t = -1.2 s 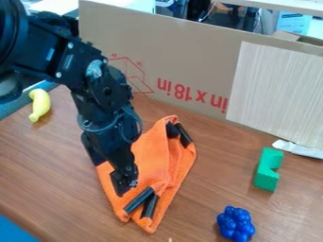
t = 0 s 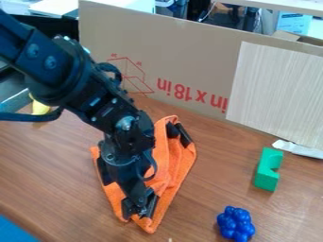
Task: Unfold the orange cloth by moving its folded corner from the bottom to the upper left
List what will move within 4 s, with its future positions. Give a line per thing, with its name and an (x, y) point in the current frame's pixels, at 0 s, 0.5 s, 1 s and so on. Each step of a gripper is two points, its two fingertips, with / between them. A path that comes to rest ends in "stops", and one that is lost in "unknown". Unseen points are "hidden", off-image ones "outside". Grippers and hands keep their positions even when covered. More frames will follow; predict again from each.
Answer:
orange cloth: (146, 169) (145, 168) (143, 165) (141, 160) (140, 156) (138, 151) (132, 148) (126, 146) (123, 144)
black robot gripper: (106, 184)/(127, 219) (114, 195)/(127, 215) (120, 209)/(124, 212) (107, 179)/(111, 182) (93, 149)/(98, 153) (80, 119)/(86, 123) (72, 102)/(78, 106) (68, 97)/(76, 102) (64, 98)/(79, 106)

